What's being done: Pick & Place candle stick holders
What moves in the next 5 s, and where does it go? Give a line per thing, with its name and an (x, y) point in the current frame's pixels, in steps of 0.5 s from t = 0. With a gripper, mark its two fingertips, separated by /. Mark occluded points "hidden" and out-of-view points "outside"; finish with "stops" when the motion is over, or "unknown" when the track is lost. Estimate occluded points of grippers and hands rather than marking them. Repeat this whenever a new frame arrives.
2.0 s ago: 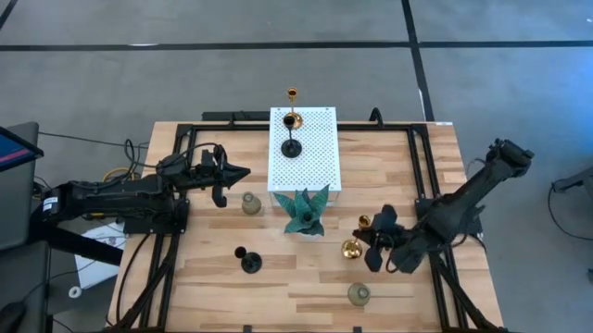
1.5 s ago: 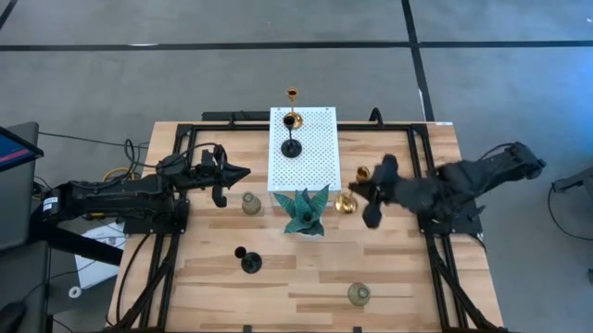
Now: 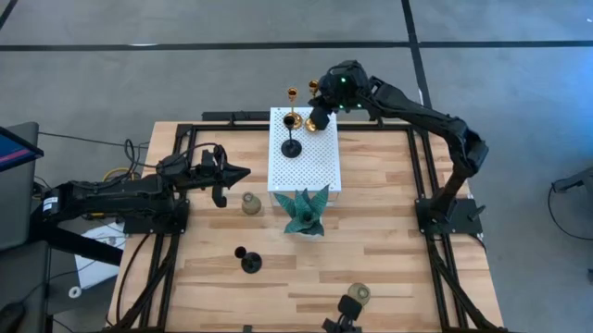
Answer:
right gripper: (309, 100)/(309, 104) (312, 96)/(311, 100) (312, 96)/(311, 100) (312, 97)/(311, 101) (312, 97)/(311, 100) (313, 97)/(311, 102) (316, 98)/(310, 109) (320, 100)/(313, 113) (326, 103)/(321, 112) (326, 135)/(325, 139) (330, 143)/(330, 146)

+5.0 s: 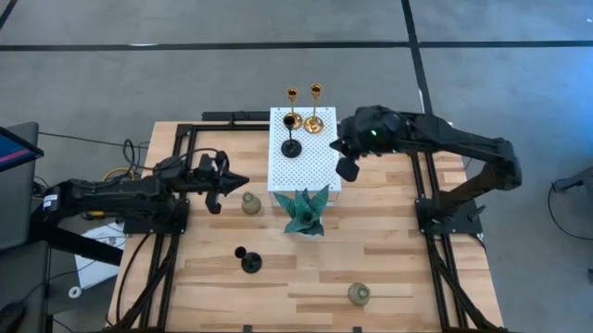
left gripper: (249, 179)/(249, 180) (250, 201)/(250, 203) (238, 219)/(238, 221) (228, 231)/(227, 233) (223, 246)/(222, 247) (225, 249)/(224, 251) (225, 252)/(224, 253) (226, 252)/(225, 253) (227, 253)/(226, 254) (231, 251)/(230, 256) (239, 247)/(235, 262)
right gripper: (330, 143)/(330, 146) (326, 163)/(326, 165) (323, 169)/(323, 171) (325, 172)/(325, 174) stops

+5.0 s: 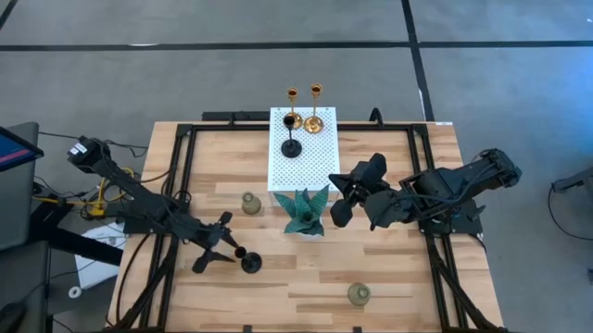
black candlestick holder: (248, 260) (248, 260) (248, 260) (251, 256) (264, 228) (276, 201) (288, 197) (301, 197) (300, 192) (305, 172) (310, 152)
left gripper: (239, 247)/(235, 262) (252, 249)/(244, 263) (250, 253)/(248, 258) (255, 247)/(255, 251) (267, 221)/(267, 224) (280, 194)/(280, 197) (294, 190)/(294, 192) (308, 190)/(308, 193) (307, 181)/(307, 189) (293, 186)/(293, 192) (280, 191)/(280, 196)
right gripper: (328, 174)/(328, 176) (328, 174)/(328, 176) (328, 177)/(328, 179) (332, 183)/(332, 186) (313, 189)/(313, 192) (295, 195)/(295, 199) (296, 190)/(296, 192) (296, 187)/(296, 194) (295, 191)/(295, 195) (300, 171)/(300, 175) (306, 151)/(305, 155)

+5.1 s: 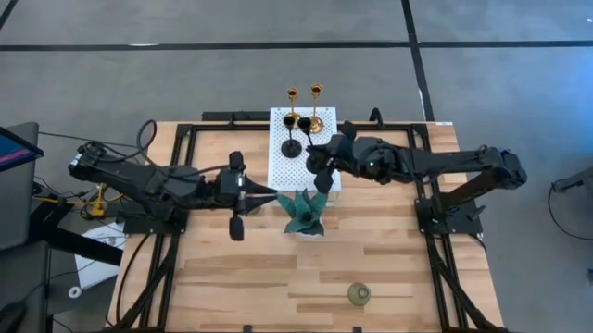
black candlestick holder: (311, 148) (313, 143) (315, 138) (316, 134) stops
left gripper: (277, 191)/(277, 197) (277, 190)/(277, 195) (276, 189)/(276, 194) (276, 188)/(276, 192) (276, 188)/(276, 192) (276, 188)/(276, 192) (273, 189)/(273, 194) (257, 197)/(257, 200) (240, 196)/(240, 198) (231, 196)/(231, 198) (235, 198)/(235, 202)
right gripper: (307, 147)/(306, 151) (308, 142)/(307, 145) (309, 137)/(309, 140) (310, 133)/(310, 136) (312, 133)/(312, 137) (322, 135)/(319, 144) (332, 142)/(328, 153) (342, 168)/(342, 172) (345, 175)/(345, 179) stops

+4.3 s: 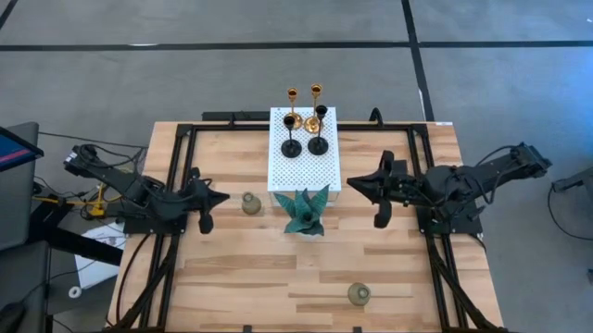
green glass candle holder: (251, 203) (251, 203) (251, 203) (251, 203) (251, 203) (251, 203) (251, 204) (252, 205) (251, 203) (252, 196) (257, 175)
left gripper: (230, 195)/(230, 197) (233, 197)/(234, 200) (237, 199)/(238, 203) (239, 197)/(243, 205) (243, 192)/(251, 205) (246, 192)/(257, 205) (248, 190)/(257, 200) (252, 193)/(256, 200) (251, 193)/(256, 199) (250, 184)/(258, 194) (256, 162)/(264, 171)

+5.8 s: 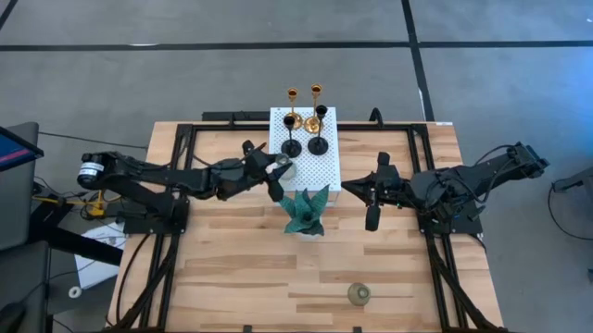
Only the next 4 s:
left gripper: (283, 154)/(292, 163) (292, 154)/(302, 164) (291, 154)/(300, 164) (291, 155)/(300, 165) (288, 152)/(298, 165) (286, 150)/(296, 165) (276, 168)/(282, 177) (266, 186)/(267, 189) (264, 190)/(264, 191)
right gripper: (341, 182)/(341, 185) (341, 182)/(341, 185) (341, 182)/(341, 185) (341, 183)/(341, 186) (341, 183)/(341, 186) (341, 183)/(341, 186) (352, 222)/(352, 225) (362, 261)/(363, 263) (359, 286)/(361, 290)

